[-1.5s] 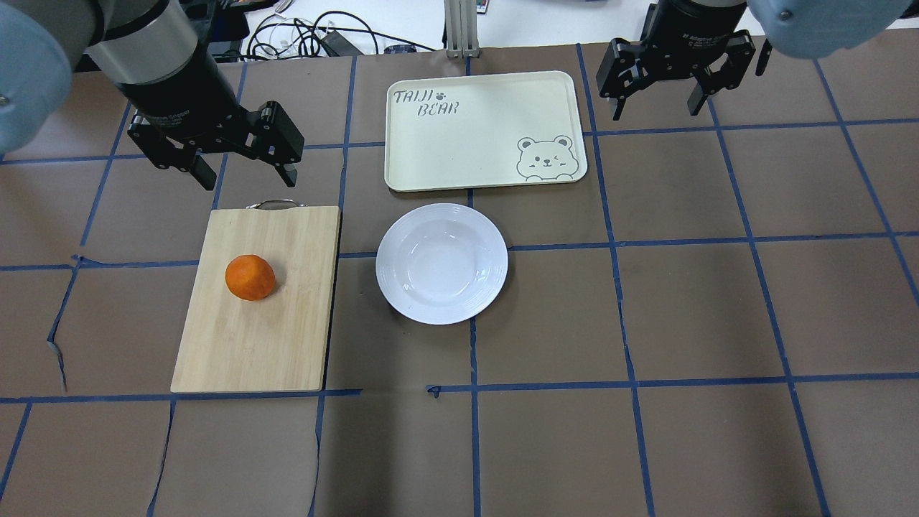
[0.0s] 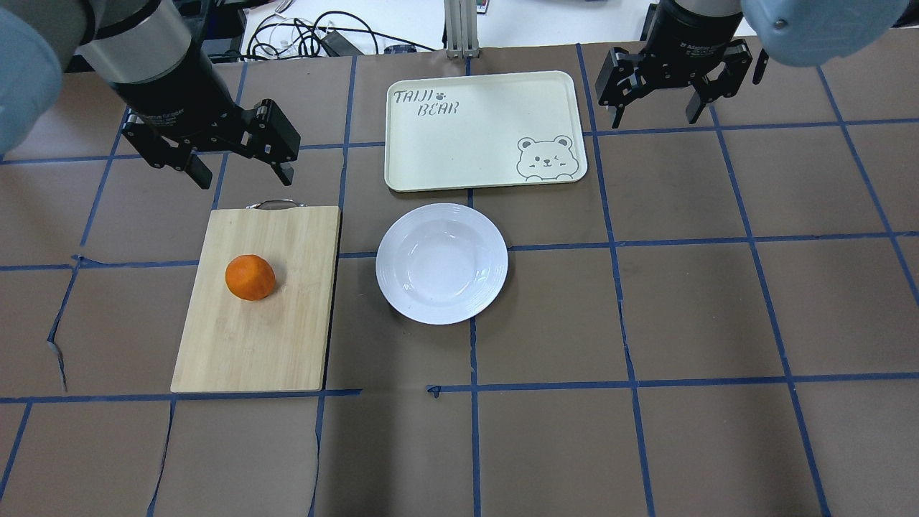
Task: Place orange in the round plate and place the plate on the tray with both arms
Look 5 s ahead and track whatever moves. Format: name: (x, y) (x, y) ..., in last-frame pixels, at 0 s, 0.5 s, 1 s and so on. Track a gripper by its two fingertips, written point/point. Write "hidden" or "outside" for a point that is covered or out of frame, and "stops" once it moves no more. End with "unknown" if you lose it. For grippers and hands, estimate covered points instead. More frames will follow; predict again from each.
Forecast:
orange: (250, 277) (250, 277) (250, 277) (250, 277) (253, 275) (256, 274) (289, 269) (354, 262) (419, 254) (424, 257) (430, 260)
robot's left gripper: (210, 185)/(285, 180) (205, 190)/(279, 186) (190, 215)/(257, 210) (207, 250)/(264, 245) (216, 271)/(271, 268) (231, 278)/(271, 276) (246, 263)/(285, 259) (306, 244)/(345, 236) (396, 255)/(435, 243) (408, 255)/(456, 239) (364, 206)/(420, 189)
robot's right gripper: (615, 123)/(685, 119) (615, 124)/(685, 121) (616, 125)/(686, 121) (615, 125)/(685, 121) (615, 126)/(684, 122) (614, 126)/(684, 122) (613, 125)/(683, 122) (613, 125)/(683, 121) (613, 123)/(682, 120) (612, 124)/(681, 120) (580, 138)/(642, 140)

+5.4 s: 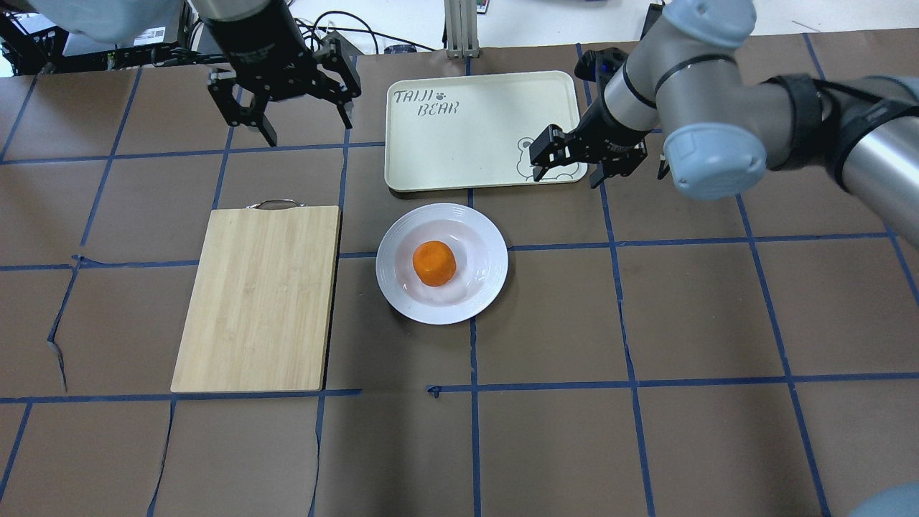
orange: (434, 263) (434, 263) (434, 263) (432, 263) (427, 263) (425, 245) (446, 185) (470, 127) (477, 118) (478, 113) (485, 118)
white round plate: (442, 263) (442, 263) (442, 263) (441, 263) (438, 263) (438, 246) (459, 187) (483, 130) (490, 121) stops
robot's left gripper: (278, 143)/(346, 126) (206, 133)/(284, 113) (199, 160)/(279, 139) (212, 149)/(287, 129) (216, 147)/(289, 126) (215, 147)/(288, 126) (215, 151)/(288, 130) (213, 147)/(286, 135) (206, 145)/(281, 134) (196, 149)/(273, 139) (199, 153)/(275, 143)
robot's right gripper: (538, 176)/(589, 183) (500, 218)/(544, 229) (474, 238)/(516, 252) (471, 256)/(507, 268) (472, 263)/(498, 273) (477, 256)/(480, 258) (489, 197)/(493, 199) (519, 140)/(522, 142) (523, 136)/(526, 138) (523, 120)/(534, 129) (551, 100)/(595, 116)

